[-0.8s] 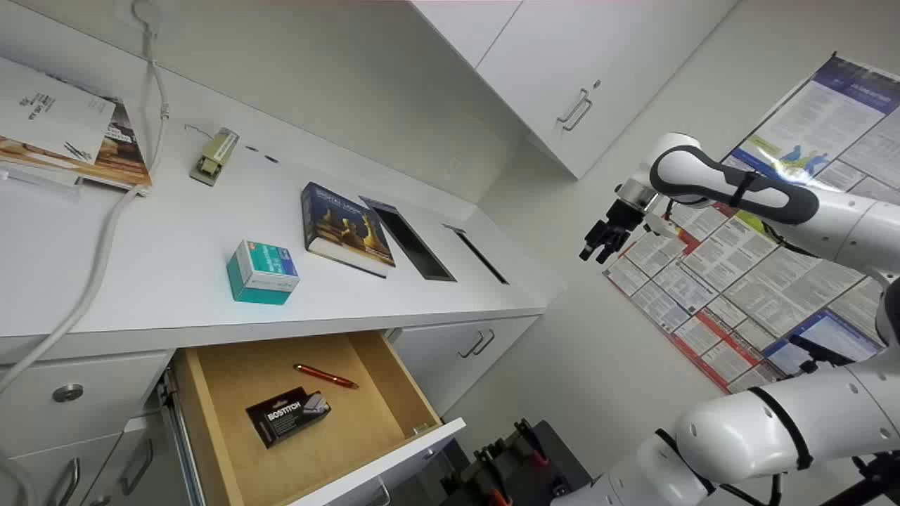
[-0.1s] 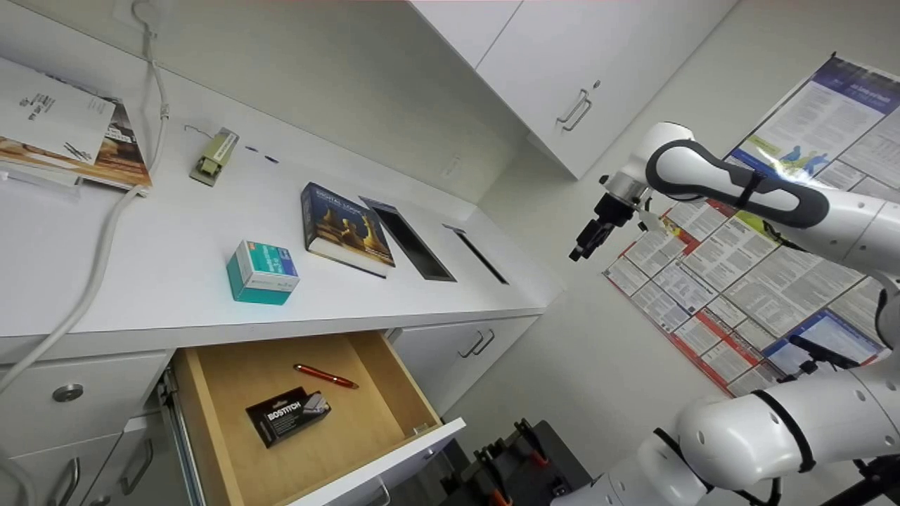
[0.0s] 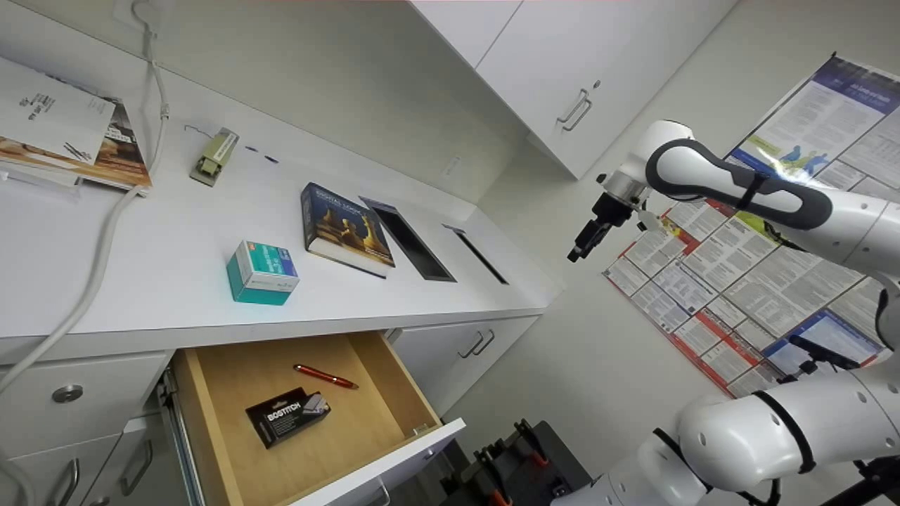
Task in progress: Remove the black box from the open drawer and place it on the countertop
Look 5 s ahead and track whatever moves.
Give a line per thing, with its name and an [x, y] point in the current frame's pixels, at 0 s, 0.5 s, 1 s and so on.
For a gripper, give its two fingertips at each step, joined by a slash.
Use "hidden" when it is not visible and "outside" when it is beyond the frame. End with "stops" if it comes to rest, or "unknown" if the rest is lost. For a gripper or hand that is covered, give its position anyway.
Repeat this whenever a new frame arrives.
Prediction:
gripper: [579, 256]/[570, 260] [551, 264]/[552, 283] [549, 267]/[551, 287] [517, 262]/[524, 288] [450, 304]/[470, 339] [375, 348]/[403, 391] [340, 364]/[369, 409] [337, 368]/[367, 412] [316, 374]/[346, 418] [289, 383]/[319, 426] [273, 396]/[296, 429]

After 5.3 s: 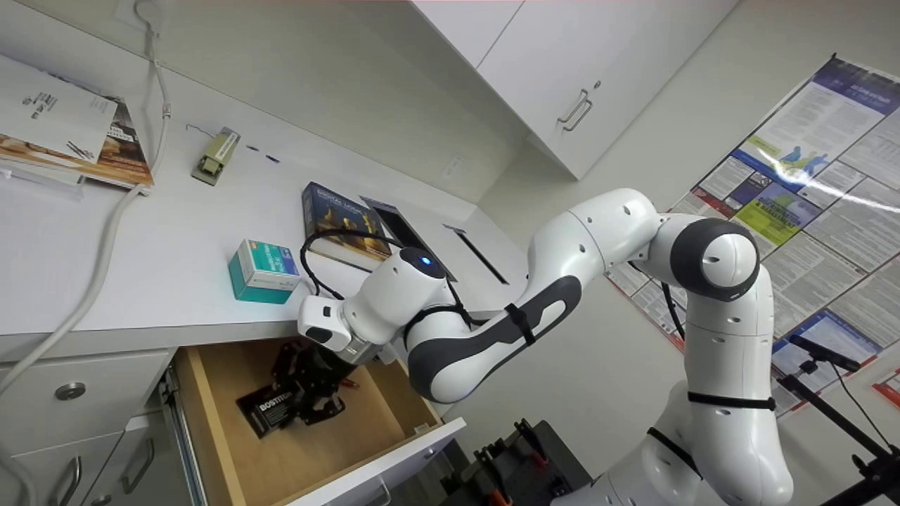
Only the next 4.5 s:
black Bostitch staple box: [277, 406] [274, 408] [283, 401] [318, 351] [361, 299] [378, 275] [365, 275] [351, 273] [338, 280] [336, 281]
gripper: [271, 402]/[285, 422] [268, 404]/[281, 426] [275, 403]/[283, 429] [315, 340]/[317, 367] [369, 276]/[366, 298] [380, 261]/[375, 278] [357, 268]/[352, 282] [349, 263]/[344, 275] [333, 271]/[325, 286] [338, 244]/[326, 272]

